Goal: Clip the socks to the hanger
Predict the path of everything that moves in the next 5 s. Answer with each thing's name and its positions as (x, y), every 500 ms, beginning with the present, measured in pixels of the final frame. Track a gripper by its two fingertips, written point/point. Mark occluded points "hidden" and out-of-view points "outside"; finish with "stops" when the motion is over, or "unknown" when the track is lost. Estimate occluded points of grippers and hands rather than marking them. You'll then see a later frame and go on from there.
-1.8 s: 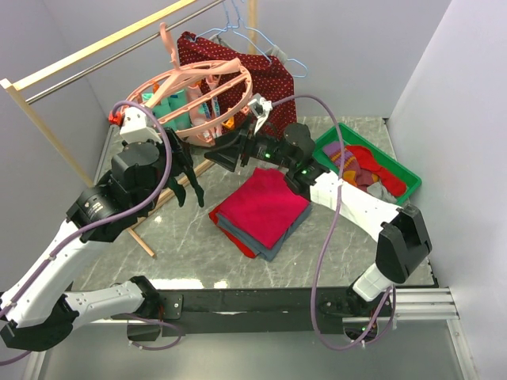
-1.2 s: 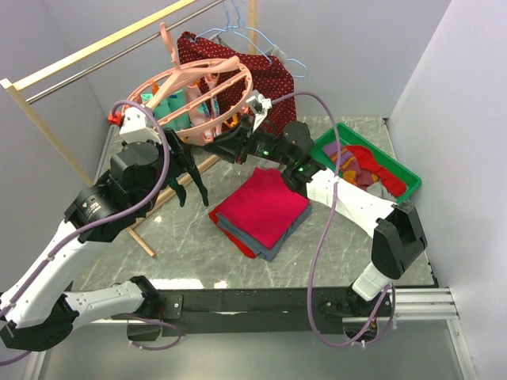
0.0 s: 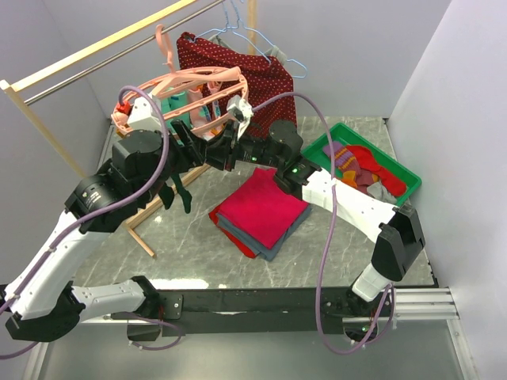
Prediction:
maroon, purple and orange striped sock: (349, 164) (349, 164) hidden hidden hidden (349, 164) (349, 164) (349, 164) (353, 154) (366, 120) (314, 133)
robot's right gripper: (192, 154)/(193, 152) (191, 155)/(192, 152) (191, 155)/(192, 152) (197, 174)/(204, 161) (282, 153)/(303, 148) (328, 151)/(345, 153) (323, 151)/(336, 150) (328, 153)/(329, 153) (342, 139)/(342, 139) (371, 96)/(371, 96) (310, 113)/(310, 113)

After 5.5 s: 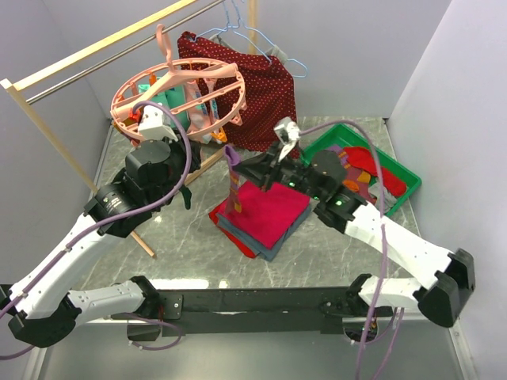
maroon, purple and orange striped sock: (234, 180) (223, 197) (217, 192) (215, 187) (212, 186) (207, 171) (206, 178) (201, 172) (202, 179) (203, 176) (196, 177)
robot's left gripper: (191, 144)/(198, 143) (192, 144)/(199, 143) (192, 143)/(199, 142) (193, 144)/(200, 143) (193, 144)/(200, 143) (179, 146)/(200, 142) (173, 146)/(188, 143) (169, 148)/(185, 144) (168, 147)/(184, 144) (168, 148)/(183, 144) (172, 143)/(189, 139)
robot's right gripper: (234, 164)/(234, 164) (213, 177)/(213, 177) (209, 170)/(209, 170) (205, 166)/(205, 166) (205, 163)/(205, 163) (204, 173)/(212, 162) (231, 149)/(242, 138) (219, 148)/(227, 132) (213, 143)/(217, 128) (213, 139)/(214, 135) (205, 144)/(206, 141)

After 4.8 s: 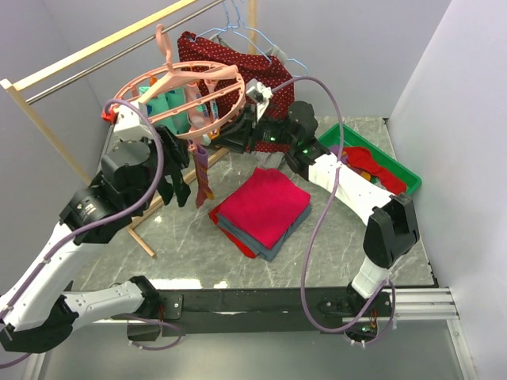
pink round clip hanger: (177, 98) (165, 101) (162, 103) (161, 104) (165, 102) (166, 101) (167, 99) stops
dark green sock: (177, 174) (162, 181) (158, 181) (156, 181) (162, 180) hidden hidden hidden hidden hidden hidden
maroon, purple and orange striped sock: (202, 174) (184, 184) (173, 182) (180, 185) (182, 183) (178, 183) (179, 180) (180, 178) (178, 179) (184, 177) (178, 180)
robot's left gripper: (168, 145)/(185, 141) (182, 146)/(200, 143) (176, 149)/(199, 145) (178, 148)/(198, 144) (181, 146)/(199, 141) (186, 144)/(198, 140) (192, 141)/(199, 139) (194, 142)/(201, 141) stops
robot's right gripper: (211, 140)/(211, 138) (193, 152)/(194, 149) (191, 155)/(191, 151) (190, 154)/(191, 151) (191, 153)/(192, 150) (192, 154)/(192, 150) (195, 171)/(197, 157) (249, 157)/(264, 143) (317, 150)/(336, 148) (321, 154)/(337, 154) (325, 156)/(334, 155)

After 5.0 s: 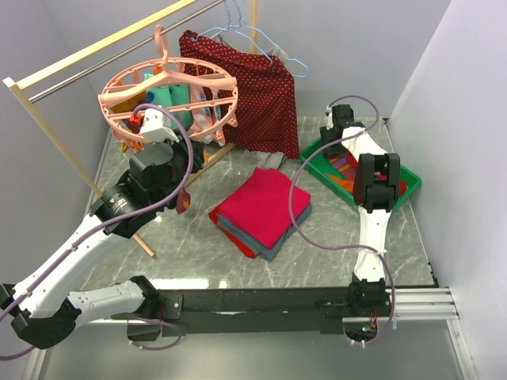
maroon, purple and orange striped sock: (352, 174) (353, 168) (344, 152) (341, 131) (270, 164) (226, 188) (218, 194) (217, 196) (217, 196) (213, 196) (212, 196)
robot's right gripper: (325, 156)/(334, 155) (334, 154)/(334, 154) (344, 120)/(344, 120) (355, 97)/(355, 97) (269, 136)/(269, 136) (217, 165)/(217, 165) (212, 169)/(212, 169) (209, 172)/(209, 172) (209, 171)/(209, 171) (207, 167)/(207, 167) (207, 165)/(207, 165)

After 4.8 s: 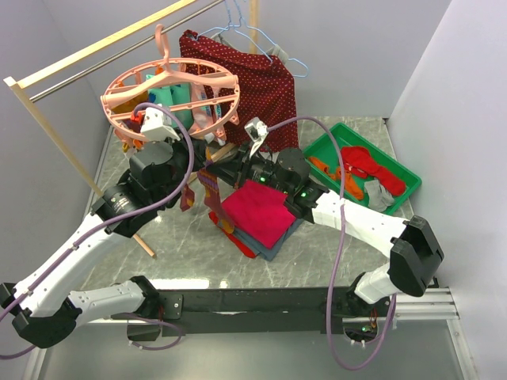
pink round clip hanger: (170, 97) (172, 98) (172, 99) (170, 100) (168, 100) (168, 100) (165, 102) (161, 105) (160, 107) (172, 103) (195, 97)
dark green sock: hidden hidden hidden hidden hidden hidden hidden (147, 181) (141, 182) (148, 171) (160, 150)
maroon, purple and orange striped sock: (181, 178) (184, 178) (183, 176) (178, 177) (176, 179) (177, 180) (173, 181) (164, 185) (159, 186) (167, 180) (165, 169)
maroon, purple and orange striped sock: (212, 196) (210, 196) (212, 190) (206, 187) (198, 187) (197, 186) (197, 184) (193, 187) (185, 192) (188, 185) (183, 183)
robot's left gripper: (198, 142)/(204, 141) (198, 142)/(205, 140) (191, 145)/(209, 140) (182, 145)/(200, 140) (179, 147)/(197, 142) (176, 148)/(194, 143) (174, 148)/(192, 144) (165, 143)/(185, 139) (175, 151)/(189, 148) (163, 151)/(170, 149) (141, 145)/(149, 142)
robot's right gripper: (207, 166)/(207, 166) (206, 164)/(206, 164) (202, 168)/(209, 160) (222, 154)/(232, 142) (216, 150)/(223, 135) (213, 143)/(217, 131) (212, 139)/(213, 136) (198, 148)/(199, 145) (199, 152)/(200, 149) (201, 153)/(203, 150) (203, 153)/(204, 149)

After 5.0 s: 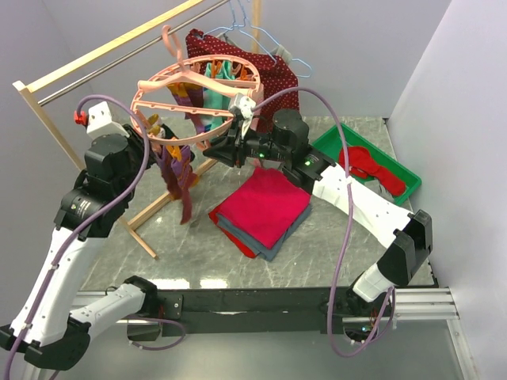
pink round clip hanger: (195, 97) (172, 107) (157, 113) (155, 111) (154, 110) (155, 107) (156, 105) (156, 102) (157, 99) (160, 97) (161, 96)
dark green sock: (162, 148) (137, 176) (121, 192) (121, 191) (126, 191) hidden hidden (110, 170) (112, 169) (111, 167) hidden
maroon, purple and orange striped sock: (166, 169) (145, 188) (132, 198) (133, 196) (144, 193) (150, 192) (153, 188) (152, 186) (149, 185) (156, 181) (156, 181)
maroon, purple and orange striped sock: (185, 183) (167, 198) (158, 206) (162, 203) (170, 199) (176, 184) (178, 190) (175, 197) (171, 198) (175, 193) (171, 193)
robot's left gripper: (141, 145)/(149, 142) (141, 142)/(154, 137) (167, 151)/(180, 148) (166, 156)/(178, 154) (166, 172)/(184, 167) (171, 163)/(188, 156) (177, 160)/(188, 155) (180, 157)/(186, 155) stops
robot's right gripper: (203, 153)/(204, 149) (189, 164)/(190, 160) (186, 169)/(187, 165) (182, 168)/(183, 165) (181, 169)/(182, 165) (181, 168)/(182, 164) (182, 167)/(183, 163) (183, 170)/(185, 165) (192, 192)/(197, 176) (273, 161)/(290, 153) (343, 157)/(359, 161)

